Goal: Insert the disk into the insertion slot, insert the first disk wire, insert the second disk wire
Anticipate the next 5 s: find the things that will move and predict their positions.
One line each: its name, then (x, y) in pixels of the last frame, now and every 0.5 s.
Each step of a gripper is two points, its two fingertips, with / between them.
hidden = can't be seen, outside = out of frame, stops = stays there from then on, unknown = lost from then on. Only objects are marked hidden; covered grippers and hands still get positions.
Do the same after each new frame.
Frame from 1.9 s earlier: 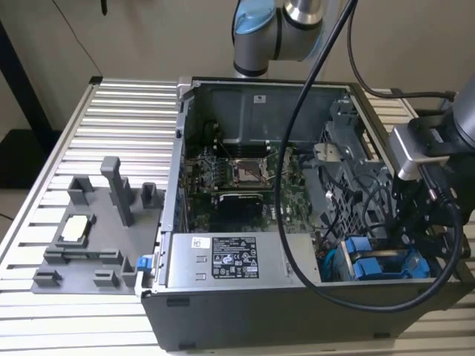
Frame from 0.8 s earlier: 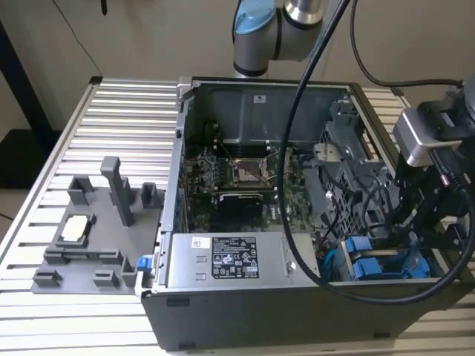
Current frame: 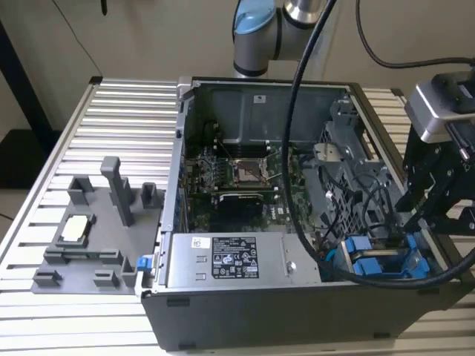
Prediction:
gripper: (397, 211)/(403, 225) (401, 205)/(407, 220) (401, 205)/(407, 219) (399, 200)/(405, 214) (395, 194)/(401, 207) (392, 192)/(397, 205) (381, 191)/(386, 204) (368, 191)/(372, 204) (354, 190)/(358, 204) (345, 184)/(348, 197) (344, 184)/(348, 197)

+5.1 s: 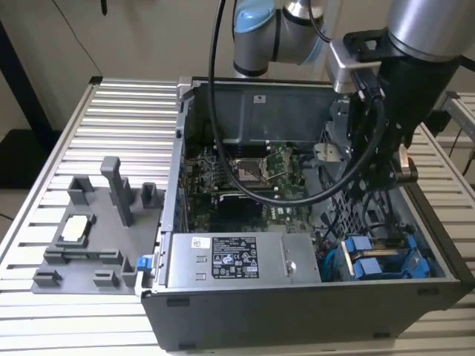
gripper: (344, 185)/(348, 197) (344, 188)/(349, 200) (342, 186)/(347, 198) (344, 192)/(350, 203) (343, 194)/(349, 204) (344, 195)/(349, 206) (343, 196)/(349, 207) (344, 200)/(347, 204) stops

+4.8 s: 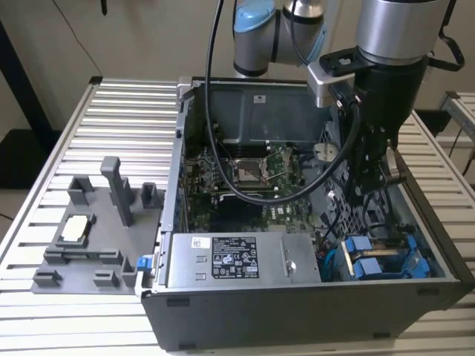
black disk wire with connector: (335, 182) (338, 182) (341, 183) (344, 184) (349, 188) (352, 192) stops
gripper: (345, 201)/(346, 204) (347, 203)/(349, 206) (351, 209)/(353, 212) (356, 214)/(357, 217) (361, 218)/(362, 221) (366, 223)/(368, 226) (369, 225)/(371, 228) (366, 218)/(368, 221) (364, 212)/(366, 216) (366, 215)/(367, 219) (367, 219)/(369, 222)

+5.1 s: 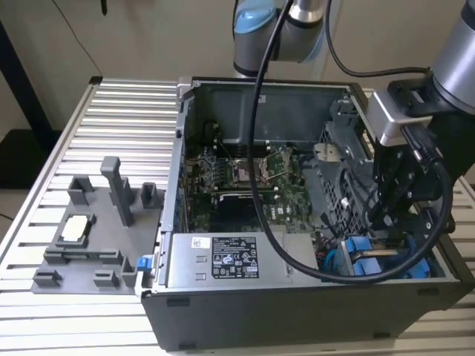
gripper: (367, 220)/(369, 223) (369, 223)/(371, 227) (374, 226)/(375, 230) (373, 225)/(374, 228) (373, 223)/(374, 227) (375, 224)/(376, 228) (375, 224)/(376, 228) (375, 225)/(376, 229) stops

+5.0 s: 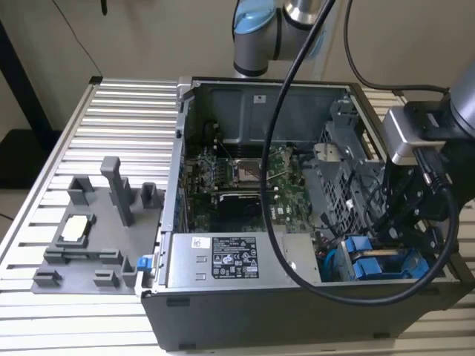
gripper: (373, 228)/(375, 232) (374, 229)/(375, 233) (373, 229)/(374, 233) (373, 229)/(375, 232) (373, 229)/(374, 233) (372, 231)/(373, 235) (371, 230)/(373, 237) (372, 226)/(376, 238) (376, 220)/(380, 232) (382, 211)/(386, 224) (386, 206)/(390, 218)

